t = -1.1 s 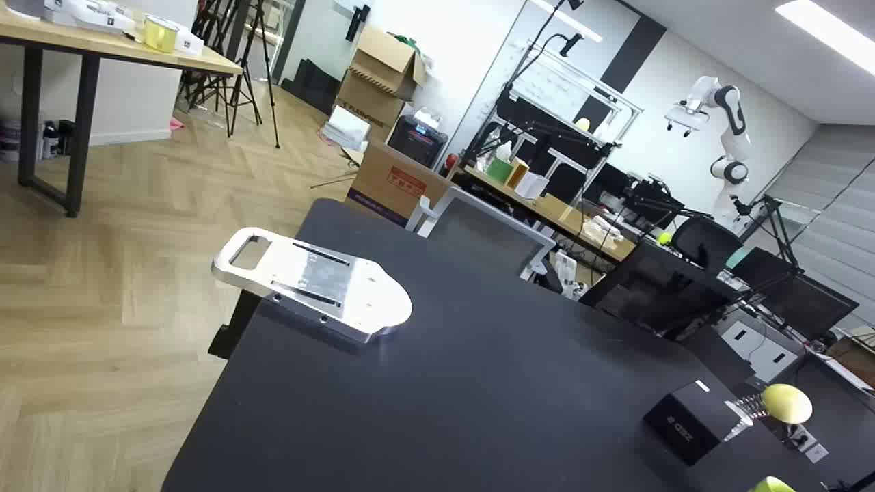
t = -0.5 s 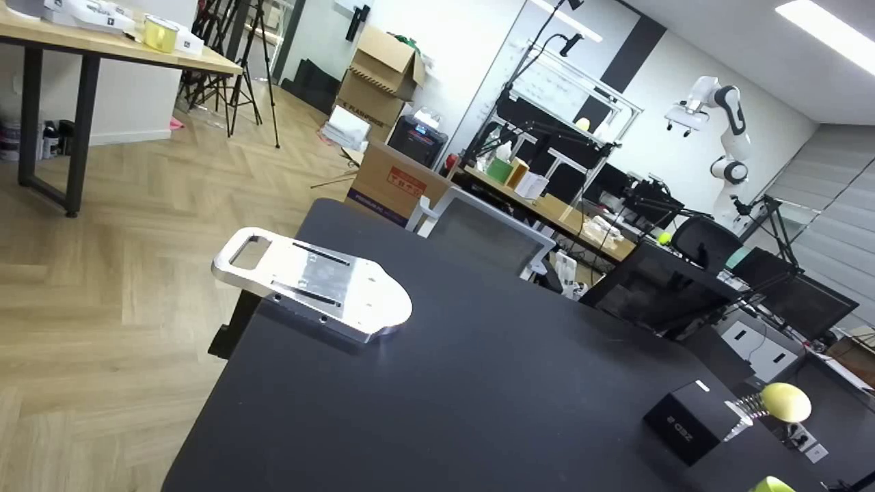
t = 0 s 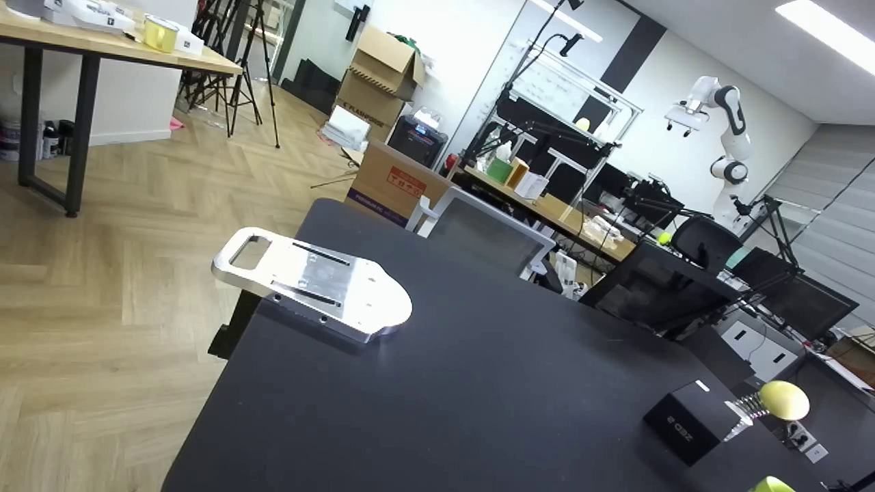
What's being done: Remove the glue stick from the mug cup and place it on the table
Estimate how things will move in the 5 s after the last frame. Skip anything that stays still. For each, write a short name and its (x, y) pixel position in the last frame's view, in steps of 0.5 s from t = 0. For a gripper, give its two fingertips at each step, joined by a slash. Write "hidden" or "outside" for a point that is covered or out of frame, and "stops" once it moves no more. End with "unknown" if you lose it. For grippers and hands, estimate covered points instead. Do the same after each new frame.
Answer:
green and yellow glue stick: hidden hidden hidden hidden hidden hidden hidden (838, 473) (837, 470) (835, 466) (814, 426)
black robot gripper: outside outside outside (803, 462)/(818, 472) (792, 484)/(808, 491) (797, 489)/(814, 491) (818, 487)/(833, 491) (846, 464)/(859, 479) (859, 444)/(874, 467) (857, 440)/(873, 462) (835, 402)/(851, 423)

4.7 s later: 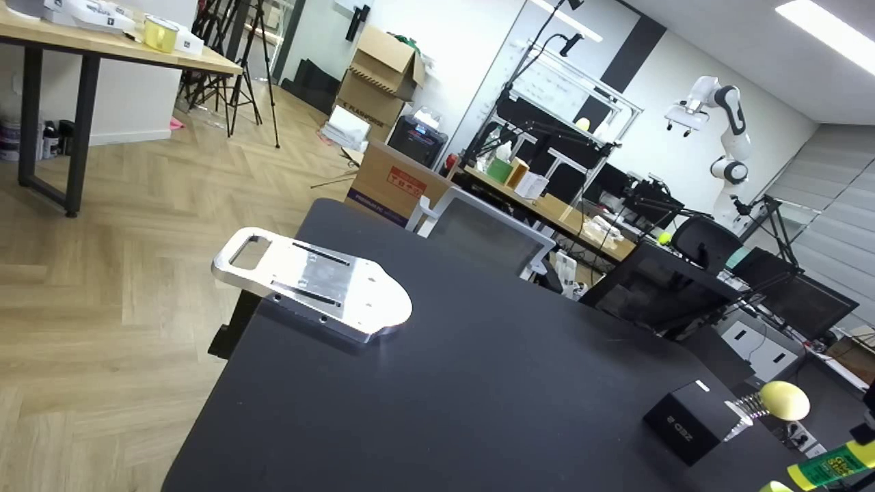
green and yellow glue stick: (834, 463) (797, 394) (751, 359) (699, 342) (678, 346) (667, 356) (663, 363) stops
black robot gripper: (856, 437)/(872, 461) (817, 371)/(832, 391) (767, 340)/(781, 356) (712, 327)/(724, 340) (690, 331)/(700, 343) (676, 339)/(686, 352) (672, 344)/(684, 357) (666, 341)/(691, 362) (666, 337)/(699, 358) (667, 333)/(707, 354) (667, 329)/(712, 351)

